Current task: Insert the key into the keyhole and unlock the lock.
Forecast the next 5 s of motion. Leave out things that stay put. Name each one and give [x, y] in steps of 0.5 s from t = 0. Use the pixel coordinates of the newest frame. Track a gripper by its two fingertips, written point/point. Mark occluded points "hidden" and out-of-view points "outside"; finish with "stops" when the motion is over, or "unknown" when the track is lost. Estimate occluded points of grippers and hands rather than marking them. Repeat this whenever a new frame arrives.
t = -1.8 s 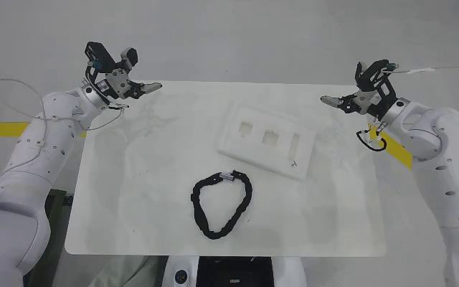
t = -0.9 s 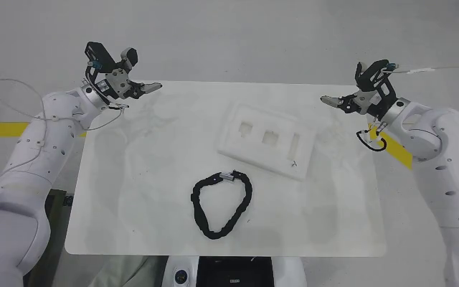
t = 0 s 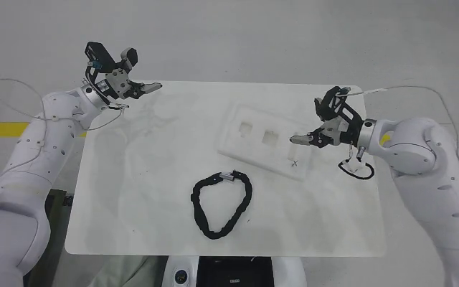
small silver key: [294, 164] [294, 164] [294, 164] [294, 164] hidden [294, 164] hidden hidden [296, 162] [309, 151] [308, 142]
white foam block: [268, 141] [268, 141] [268, 141] [268, 141] [268, 141] [268, 141] [268, 141] [268, 141] [268, 140] [273, 134] [275, 134]
robot's right gripper: [290, 142]/[311, 105] [285, 172]/[306, 137] [285, 173]/[306, 139] [284, 171]/[312, 147] [274, 172]/[303, 160] [280, 173]/[303, 167] [284, 168]/[296, 166] [287, 165]/[294, 163] [295, 161]/[295, 161] [309, 150]/[310, 150] [311, 140]/[311, 140]

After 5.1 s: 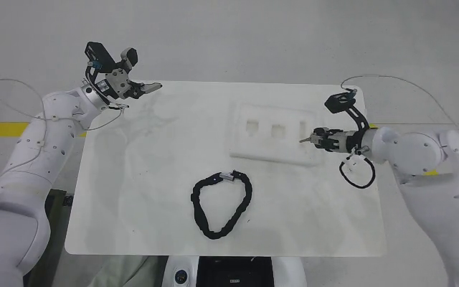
small silver key: [308, 140] [323, 129] stops
robot's left gripper: [136, 52]/[163, 89] [136, 52]/[163, 89] [156, 60]/[176, 102] [202, 121]/[202, 167] [213, 156]/[200, 203] [213, 156]/[200, 203] [220, 163]/[207, 209] [226, 164]/[214, 209] [229, 166]/[220, 201] [229, 169]/[223, 192] [229, 170]/[225, 188]
robot's right gripper: [309, 138]/[310, 138] [329, 127]/[329, 127] stops

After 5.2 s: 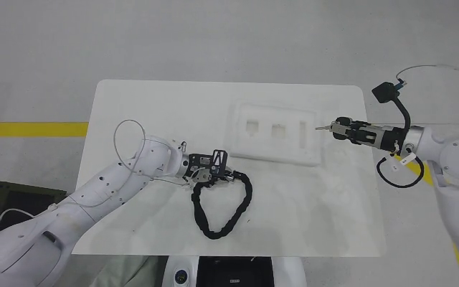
small silver key: [324, 128] [321, 128] [286, 143] [271, 158] [263, 162] [243, 170] [240, 163] [236, 157] stops
black chain lock: [222, 202] [223, 200] [222, 191] [217, 191] [217, 191] [220, 191] stops
robot's left gripper: [229, 172]/[226, 184] [231, 171]/[231, 174] [228, 163]/[228, 166] [216, 164]/[216, 168] [216, 164]/[216, 168] [224, 163]/[224, 167] [224, 161]/[225, 165] stops
robot's right gripper: [330, 126]/[330, 126] [327, 127]/[327, 127] [292, 141]/[292, 141] [275, 157]/[275, 157] [273, 158]/[273, 158] [243, 172]/[244, 172] [238, 162]/[239, 162] [241, 157]/[241, 157] [235, 157]/[235, 157] stops

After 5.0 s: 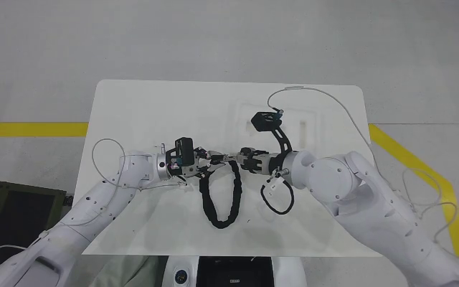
robot's right gripper: [236, 158]/[237, 158] [235, 157]/[235, 157] [233, 156]/[233, 156] [230, 155]/[230, 154] [225, 154]/[226, 154] [219, 155]/[233, 153] [228, 152]/[244, 150] [235, 157]/[243, 156] [235, 155]/[236, 155] [232, 156]/[232, 156] [223, 155]/[240, 151]

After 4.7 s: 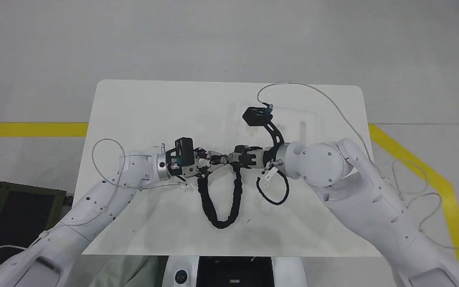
small silver key: [230, 158] [230, 156] [234, 153] [246, 156] [247, 156] [249, 160] [251, 168] [254, 177] stops
black chain lock: [219, 189] [219, 189] [222, 187] [228, 187] [229, 187] [229, 187] stops
robot's left gripper: [225, 160]/[225, 163] [225, 160]/[226, 163] [229, 157]/[228, 161] [241, 165]/[240, 169] [242, 163]/[241, 167] [242, 163]/[241, 167] [243, 159]/[240, 172] [235, 165]/[235, 165] [238, 157]/[229, 197] [240, 158]/[225, 198] [243, 159]/[231, 189]
robot's right gripper: [231, 156]/[232, 156] [222, 153]/[250, 148] [244, 165]/[257, 147] [257, 169]/[262, 138] [257, 168]/[262, 138] [257, 168]/[262, 138] [257, 168]/[262, 138] [258, 170]/[266, 136] [266, 173]/[276, 142] [266, 176]/[276, 145] [269, 176]/[280, 147]

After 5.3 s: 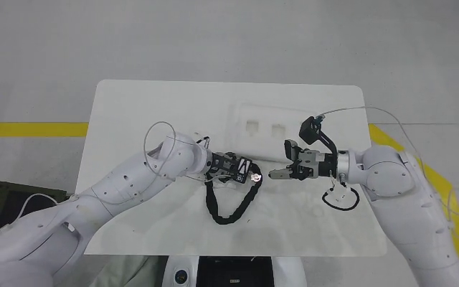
small silver key: [254, 177] [255, 171] [253, 166] [250, 157] [253, 156] [251, 158] [250, 159] [249, 160] [248, 161] [245, 159] [242, 159]
robot's left gripper: [244, 161]/[236, 181] [243, 161]/[240, 170] [242, 159]/[241, 169] [241, 162]/[241, 165] [245, 164]/[244, 167] [243, 166]/[243, 169] [243, 167]/[242, 170] [243, 170]/[243, 173] [241, 168]/[240, 171] [238, 166]/[237, 169] [234, 164]/[233, 166]
robot's right gripper: [269, 177]/[280, 148] [268, 176]/[279, 148] [267, 175]/[278, 146] [270, 184]/[274, 140] [260, 182]/[262, 132] [258, 179]/[260, 125] [258, 170]/[257, 143] [252, 166]/[251, 147] [246, 162]/[246, 161] [246, 160]/[246, 160] [242, 160]/[243, 160]

